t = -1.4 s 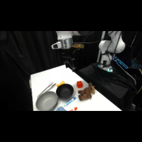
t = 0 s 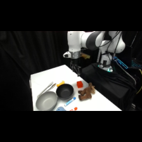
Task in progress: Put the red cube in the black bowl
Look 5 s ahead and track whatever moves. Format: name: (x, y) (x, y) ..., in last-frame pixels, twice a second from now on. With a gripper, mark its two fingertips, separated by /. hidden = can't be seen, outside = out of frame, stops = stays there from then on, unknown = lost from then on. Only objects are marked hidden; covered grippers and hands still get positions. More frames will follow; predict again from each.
red cube: (80, 85) (80, 85) (80, 85) (80, 85) (80, 85) (80, 85) (80, 85) (80, 84) (79, 84) (79, 81) (77, 77)
gripper: (74, 71)/(78, 76) (75, 72)/(79, 77) (76, 74)/(80, 79) (76, 76)/(80, 81) (77, 78)/(80, 83) (78, 80)/(81, 85) (79, 82)/(82, 87) (78, 84)/(80, 87) (78, 84)/(80, 86) (78, 80)/(80, 83) (76, 77)/(78, 80)

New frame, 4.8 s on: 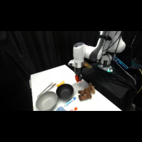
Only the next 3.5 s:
red cube: (78, 79) (75, 77) (71, 78) (67, 82) (65, 86) (65, 89) (65, 90) (65, 91)
gripper: (77, 78)/(79, 81) (74, 76)/(75, 79) (69, 78)/(71, 81) (65, 81)/(67, 85) (64, 84)/(66, 88) (63, 84)/(66, 91) (63, 82)/(65, 88) (62, 73)/(65, 79)

